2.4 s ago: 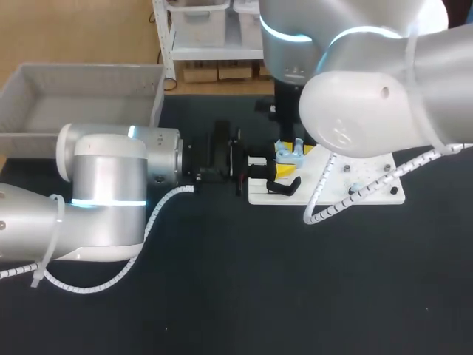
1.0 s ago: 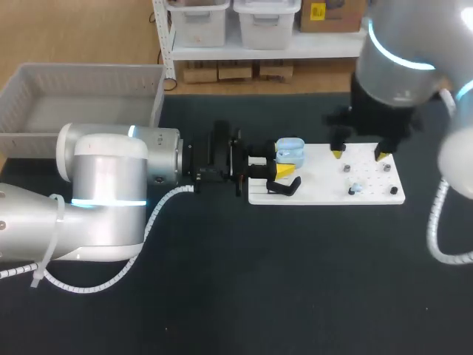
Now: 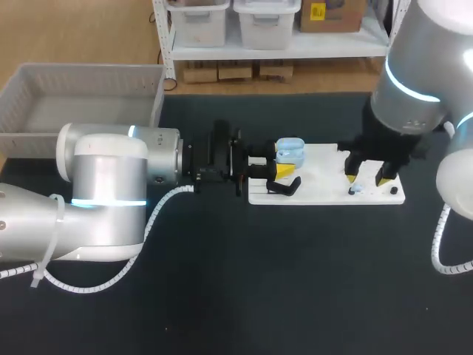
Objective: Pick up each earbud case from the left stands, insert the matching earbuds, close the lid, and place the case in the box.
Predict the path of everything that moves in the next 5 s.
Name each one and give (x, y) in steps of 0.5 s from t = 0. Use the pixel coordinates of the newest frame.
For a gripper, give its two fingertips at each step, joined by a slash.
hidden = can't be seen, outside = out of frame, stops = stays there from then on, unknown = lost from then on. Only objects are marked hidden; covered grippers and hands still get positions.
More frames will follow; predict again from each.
robot's right gripper: (354, 180)/(377, 182) (352, 190)/(372, 193) (351, 190)/(368, 193) (352, 188)/(368, 191) (351, 189)/(366, 192) (354, 191)/(362, 192) (355, 184)/(356, 184) (363, 167)/(364, 167) (350, 175)/(372, 180) (352, 181)/(371, 190) (345, 182)/(364, 191)

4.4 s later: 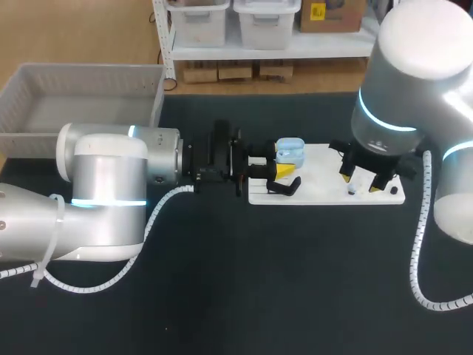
light blue earbud: (352, 188) (352, 188) (352, 188) (352, 188) (351, 187) (350, 186) (351, 175) (349, 149) (337, 139) (325, 137) (317, 139)
robot's right gripper: (351, 180)/(372, 188) (347, 183)/(366, 192) (344, 183)/(361, 192) (344, 187)/(359, 195) (344, 187)/(358, 194) (347, 188)/(354, 191) (346, 178)/(353, 182) (348, 150)/(355, 153) (327, 139)/(335, 139) (322, 137)/(330, 136) (306, 144)/(313, 142)

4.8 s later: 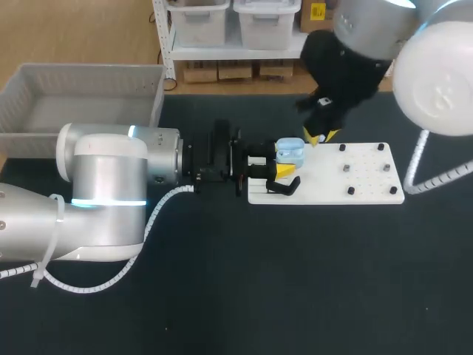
light blue earbud: (321, 138) (311, 140) (301, 141) (295, 143) (292, 146) (289, 149) (287, 150) (287, 151) (285, 152) (285, 153) hidden
robot's right gripper: (315, 141)/(322, 139) (303, 143)/(308, 140) (289, 144)/(294, 140) (285, 145)/(290, 141) (284, 146)/(289, 142) (282, 151)/(287, 147) (281, 151)/(285, 147) (281, 153)/(285, 149) (280, 153)/(284, 149) (276, 152)/(287, 140) (287, 125)/(316, 104)

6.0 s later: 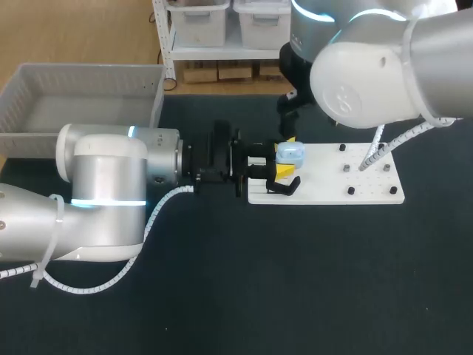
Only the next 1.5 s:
light blue earbud case: (290, 155) (290, 156) (277, 151) (206, 134)
robot's left gripper: (292, 156)/(293, 166) (292, 156)/(293, 166) (283, 151)/(285, 161) (210, 136)/(214, 145)
robot's right gripper: (294, 142)/(333, 123) (287, 124)/(327, 105) (307, 115)/(344, 92) (311, 118)/(347, 95)

